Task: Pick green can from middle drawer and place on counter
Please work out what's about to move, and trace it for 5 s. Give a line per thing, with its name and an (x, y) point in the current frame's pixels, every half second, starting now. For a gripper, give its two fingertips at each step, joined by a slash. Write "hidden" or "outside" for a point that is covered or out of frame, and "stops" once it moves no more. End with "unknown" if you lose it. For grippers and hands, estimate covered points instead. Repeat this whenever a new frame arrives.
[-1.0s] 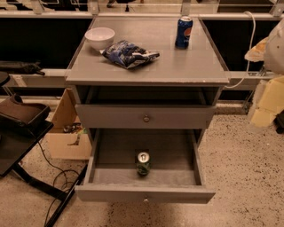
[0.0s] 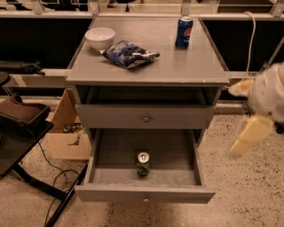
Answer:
robot gripper: (229, 90)/(230, 155) (216, 112)/(211, 172) (204, 135)/(193, 188) (193, 149)/(179, 198) (188, 146)/(175, 195) (173, 141)/(166, 187) (161, 139)/(158, 182) (151, 140)/(149, 180) (142, 143)/(140, 180) (135, 150)/(133, 178) (136, 153)/(134, 176)

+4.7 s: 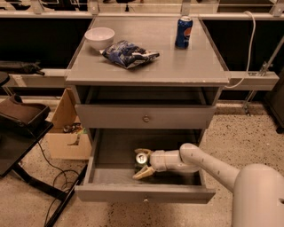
green soda can: (142, 164) (143, 166) (151, 163) (160, 151) (166, 122) (169, 85) (177, 60) (184, 50) (188, 55) stops
robot gripper: (134, 151)/(133, 178) (137, 154)/(134, 176) (146, 152)/(141, 172) (155, 138)/(149, 158) (162, 108)/(154, 129) (166, 70)/(156, 89) (174, 47)/(163, 62) (181, 39)/(171, 49) (185, 43)/(176, 51) stops

